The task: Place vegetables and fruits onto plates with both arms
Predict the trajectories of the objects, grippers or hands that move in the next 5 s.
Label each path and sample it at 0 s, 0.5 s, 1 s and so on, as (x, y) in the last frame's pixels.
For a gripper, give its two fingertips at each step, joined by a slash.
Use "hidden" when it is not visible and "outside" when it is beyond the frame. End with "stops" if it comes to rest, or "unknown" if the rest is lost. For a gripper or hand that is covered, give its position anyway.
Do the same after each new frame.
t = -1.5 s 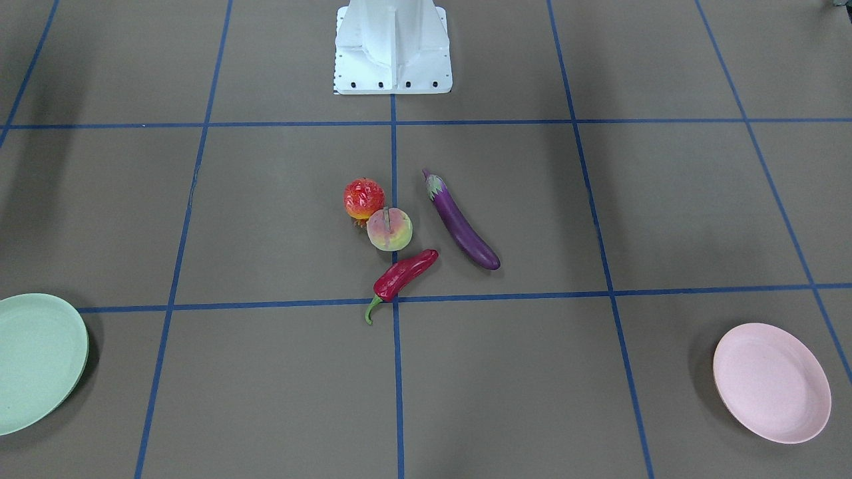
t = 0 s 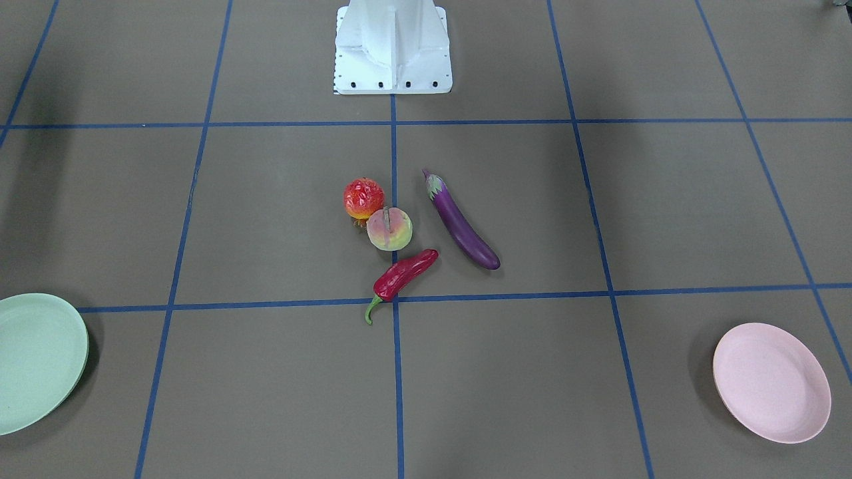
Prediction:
red pomegranate: (363, 200) (363, 200) (363, 200) (363, 200) (363, 200) (363, 200) (335, 219) (287, 253) (232, 284) (155, 307) (77, 331)
robot's right gripper: outside outside (162, 187)/(112, 226) (327, 198)/(276, 224) (370, 205)/(322, 222) (384, 198)/(339, 213) (386, 201)/(344, 214) (372, 216)/(333, 228) (237, 289)/(185, 307) (91, 352)/(38, 382) (33, 334)/outside

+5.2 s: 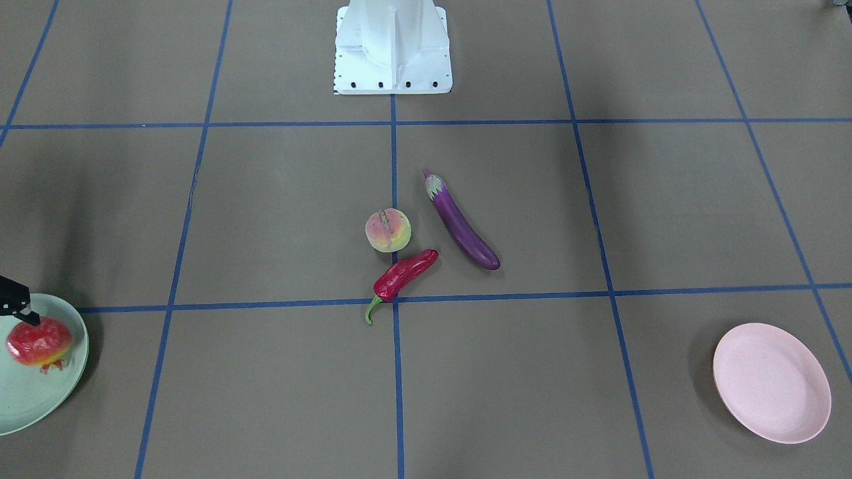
robot's right gripper: (34, 324)/outside (128, 304)/(71, 344) (340, 271)/(285, 296) (405, 238)/(354, 249) (411, 217)/(364, 226) (414, 216)/(368, 225) (419, 225)/(373, 237) (408, 234)/(362, 248) stops

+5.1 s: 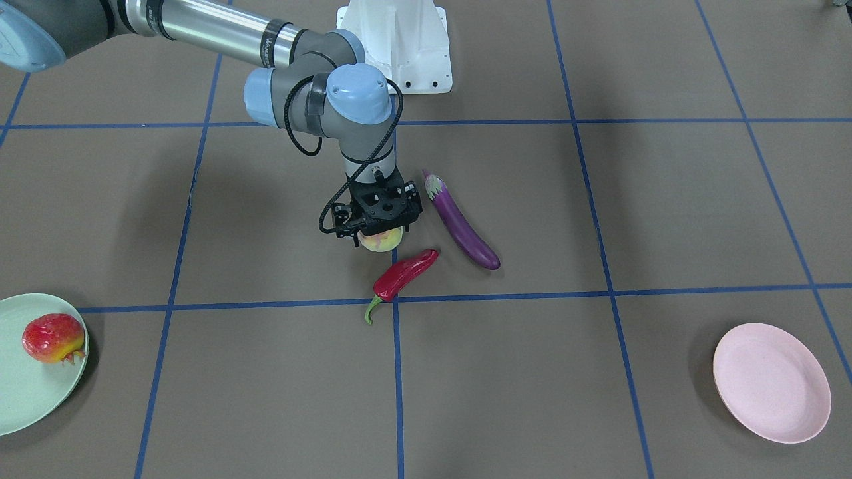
red pomegranate: (53, 338) (53, 338) (53, 338) (53, 338) (53, 338) (53, 338) (53, 339) (54, 341) (53, 346) (47, 356) (41, 365)
yellow-pink peach: (381, 230) (382, 229) (382, 229) (374, 237) (349, 261) (201, 305) (22, 349) (11, 349) (2, 348) (5, 345) (8, 342)
robot's right gripper: (406, 234)/(360, 248) (404, 233)/(359, 247) (407, 227)/(362, 241) (402, 228)/(360, 241) (396, 241)/(353, 257) (243, 311)/(185, 340) (14, 325)/outside outside (15, 336)/outside outside outside

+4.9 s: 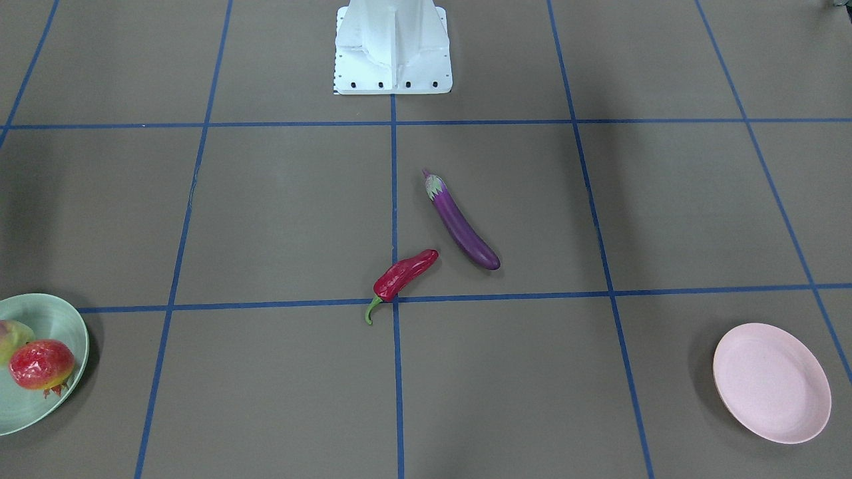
purple eggplant: (461, 224) (461, 224) (461, 224) (461, 224) (461, 224) (461, 224) (461, 224) (462, 226) (469, 238) (494, 258) (597, 311)
robot's left gripper: outside outside/(850, 136) (826, 166)/(784, 134) (703, 194)/(661, 158) (544, 221)/(500, 196) (503, 239)/(458, 228) (492, 233)/(447, 234) (486, 231)/(445, 234) (464, 230)/(445, 232) (492, 255)/(472, 254) (630, 334)/(607, 327)

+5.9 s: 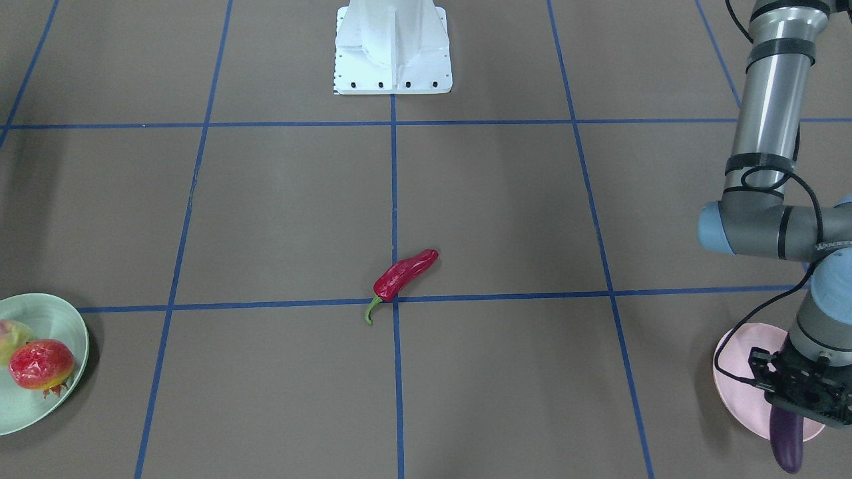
purple eggplant: (787, 410) (769, 392) stops
red chili pepper: (402, 278) (402, 278) (402, 278) (402, 278) (400, 278) (398, 278) (396, 278) (429, 311) (602, 370) (732, 403) (809, 409)
robot's left gripper: (799, 406)/(772, 396) (810, 414)/(742, 388) (652, 379)/(595, 354) (476, 324)/(428, 297) (418, 286)/(376, 261) (414, 284)/(375, 261) (395, 282)/(380, 273) (427, 312)/(411, 303) (598, 381)/(579, 369) (812, 411)/(791, 398) outside

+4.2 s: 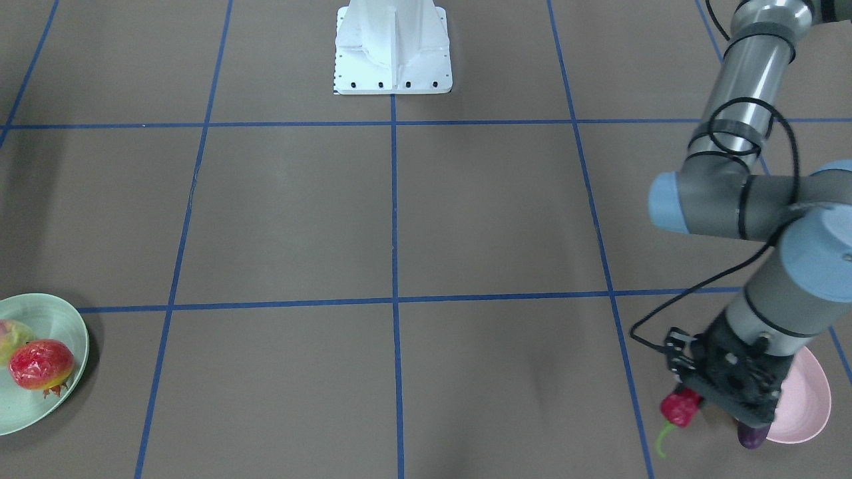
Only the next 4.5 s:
red chili pepper: (691, 399) (768, 406) (846, 412) (800, 404) stops
robot's left gripper: (696, 403)/(678, 391) outside outside/(843, 402) (829, 402)/(763, 376) (833, 385)/(767, 356) outside outside outside outside outside

